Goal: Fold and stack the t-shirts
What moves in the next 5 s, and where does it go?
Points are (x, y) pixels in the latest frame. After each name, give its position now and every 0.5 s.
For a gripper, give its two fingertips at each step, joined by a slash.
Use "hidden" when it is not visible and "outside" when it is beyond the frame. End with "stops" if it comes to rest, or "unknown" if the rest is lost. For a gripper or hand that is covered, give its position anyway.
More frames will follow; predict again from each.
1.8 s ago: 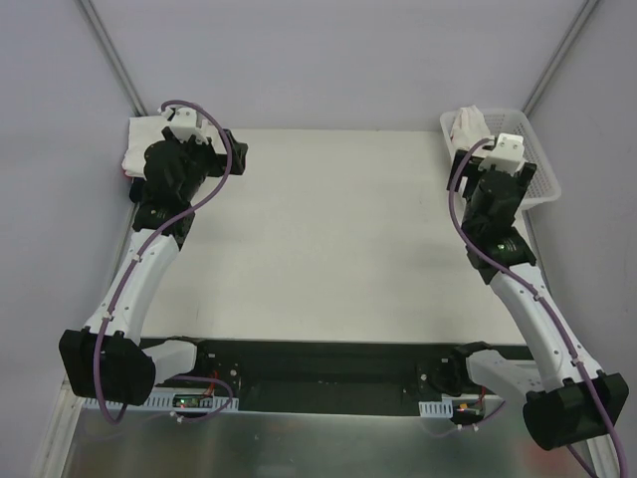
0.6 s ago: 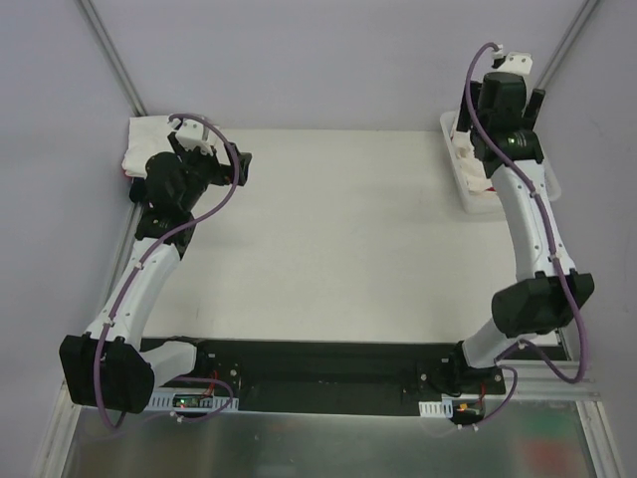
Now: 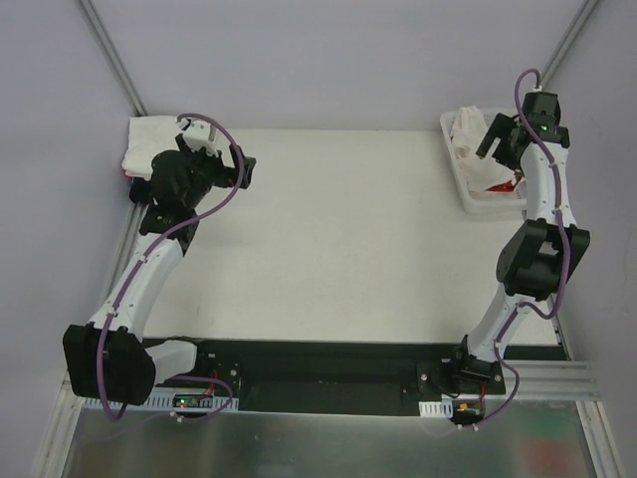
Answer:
white t-shirt with red print: (484, 157) (484, 157) (484, 157) (484, 157) (483, 159) (482, 162) (482, 161) (486, 157) (468, 162) (437, 177) (407, 195)
white plastic basket: (499, 159) (499, 159) (499, 159) (499, 159) (498, 160) (498, 162) (498, 162) (498, 162) (494, 163) (488, 167) (481, 171)
robot's left gripper: (221, 150)/(255, 158) (233, 157)/(264, 166) (239, 159)/(269, 168) (245, 161)/(273, 170) (249, 162)/(275, 171) (250, 163)/(276, 172) (251, 169)/(277, 177) (258, 175)/(283, 182) (263, 179)/(287, 185) (269, 178)/(292, 184) (277, 156)/(299, 164)
robot's right gripper: (483, 158)/(516, 172) (471, 153)/(496, 168) (473, 141)/(496, 155) (481, 146)/(497, 156) (486, 144)/(496, 150) (488, 153)/(488, 153) (477, 133)/(477, 133) (471, 83)/(471, 83) (485, 58)/(485, 58) (421, 85)/(421, 85) (364, 130)/(364, 130)

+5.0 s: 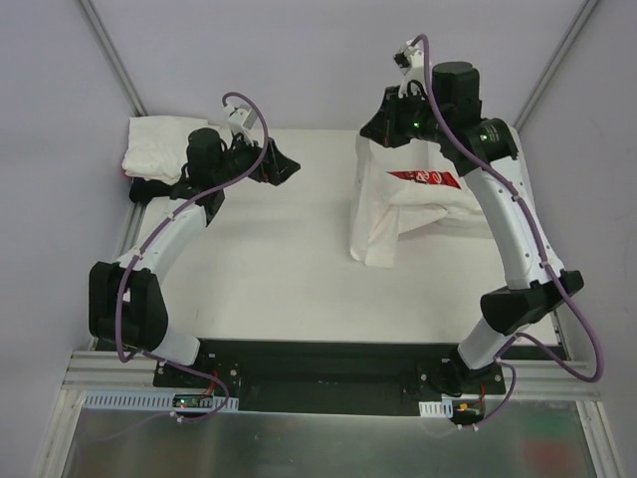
white t-shirt with red print: (406, 196) (391, 216) (390, 225) (390, 225) (390, 225) (393, 222) (394, 217) (383, 203) (353, 208) (319, 234) (320, 235)
robot's left gripper: (278, 156)/(300, 164) (289, 143)/(310, 153) (290, 145)/(311, 154) (283, 154)/(305, 165) (275, 152)/(299, 165) (273, 153)/(297, 166) (274, 157)/(298, 169) (278, 168)/(301, 178) stops
robot's right gripper: (363, 132)/(363, 132) (334, 164)/(334, 164) (339, 187)/(356, 183) (434, 146)/(452, 154) (437, 181)/(451, 193) (445, 191)/(445, 191) (447, 179)/(447, 179) (408, 140)/(408, 140) (350, 128)/(350, 128) (350, 155)/(366, 157) (371, 175)/(384, 180)

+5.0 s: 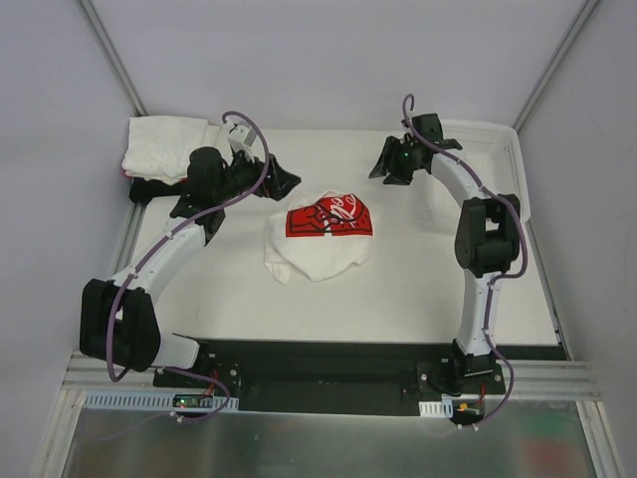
white t-shirt with red print: (320, 235) (320, 235) (320, 235) (320, 235) (320, 235) (320, 235) (318, 237) (317, 237) (330, 213) (327, 212) (320, 234)
white plastic basket: (476, 173) (486, 172) (511, 171) (511, 171) (505, 172) stops
robot's left gripper: (277, 168)/(300, 177) (276, 166)/(299, 175) (276, 165)/(299, 175) (275, 163)/(298, 174) (266, 166)/(293, 172) (270, 169)/(297, 174) (270, 153)/(297, 157) (272, 160)/(297, 164) (277, 167)/(301, 170) stops
robot's right gripper: (372, 177)/(384, 182) (393, 176)/(405, 183) (413, 181)/(424, 190) (413, 176)/(425, 187) (396, 186)/(410, 196) (369, 197)/(384, 204) (343, 215)/(359, 219) (355, 220)/(355, 220) (357, 176)/(357, 176) (331, 166)/(331, 166) (324, 226)/(326, 226)

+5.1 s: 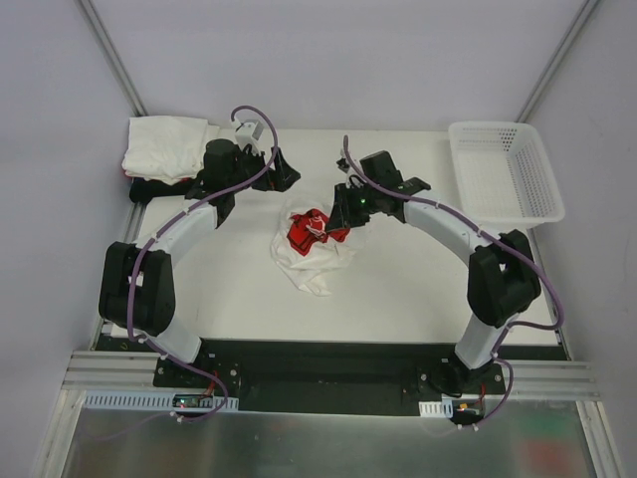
white t-shirt with red print: (318, 243) (318, 243) (318, 243) (318, 243) (318, 243) (319, 242) (319, 239) (302, 213) (282, 184) (273, 179) (260, 179)
robot's left gripper: (276, 170)/(300, 174) (274, 169)/(299, 173) (274, 168)/(298, 172) (281, 169)/(297, 172) (294, 194)/(311, 194) (305, 209)/(308, 209) (304, 207)/(305, 207) (290, 148)/(290, 148) (276, 109)/(277, 109) (251, 87)/(251, 87) (234, 86)/(235, 86)
robot's right gripper: (327, 229)/(331, 228) (371, 209)/(386, 211) (359, 231)/(375, 233) (343, 243)/(358, 244) (352, 222)/(367, 224) (366, 195)/(382, 199) (372, 192)/(387, 197) (366, 208)/(380, 214) (354, 218)/(369, 224) (334, 226)/(349, 230) (318, 226)/(333, 229)

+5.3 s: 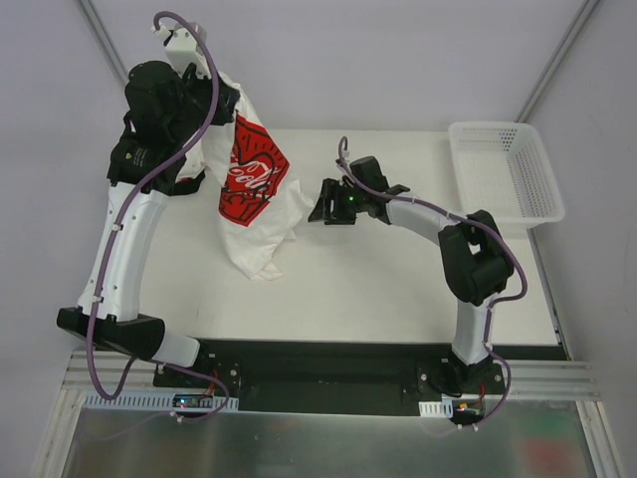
white t-shirt with red print: (251, 179) (250, 179) (250, 177) (257, 178) (264, 178) (267, 178) (267, 178) (267, 179) (267, 184) (266, 186) (270, 189)
robot's left gripper: (238, 91)/(239, 91) (241, 92)/(242, 92) (240, 92)/(240, 92) (240, 98)/(240, 98) (243, 103)/(243, 103) (244, 104)/(245, 104) (242, 102)/(242, 102) (241, 102)/(242, 102) (242, 121)/(242, 121) (233, 124)/(234, 124) (229, 131)/(230, 131)
robot's right gripper: (309, 220)/(324, 223) (280, 237)/(295, 237) (272, 217)/(287, 217) (303, 186)/(304, 186) (329, 184)/(332, 185) (310, 212)/(320, 214) (306, 219)/(317, 222) (304, 238)/(315, 241) (302, 233)/(313, 237) (304, 217)/(314, 220) (312, 215)/(312, 215)

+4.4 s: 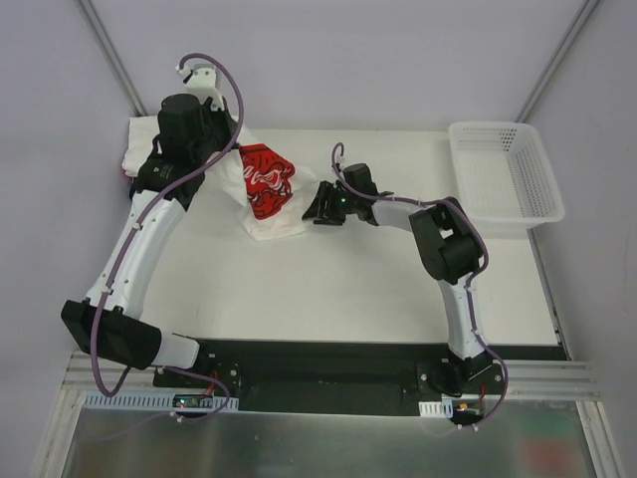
white t-shirt with red print: (266, 185) (269, 188) (273, 191) (275, 198) (277, 207) (278, 216) stops
robot's left gripper: (236, 123)/(237, 123) (229, 129)/(230, 129) (227, 143)/(228, 143) (228, 151)/(229, 151) (231, 154)/(232, 154) (229, 157)/(249, 157) (234, 177)/(261, 176) (241, 204)/(270, 201) (241, 239)/(270, 233) (226, 246)/(254, 237) (248, 236)/(248, 236)
robot's right gripper: (304, 218)/(314, 222) (311, 215)/(311, 216) (332, 190)/(332, 190) (389, 175)/(389, 175) (409, 162)/(410, 163) (412, 156)/(415, 159) (351, 199)/(355, 200) (356, 192)/(360, 194) (362, 188)/(367, 191) (378, 183)/(382, 186) (390, 175)/(394, 178)

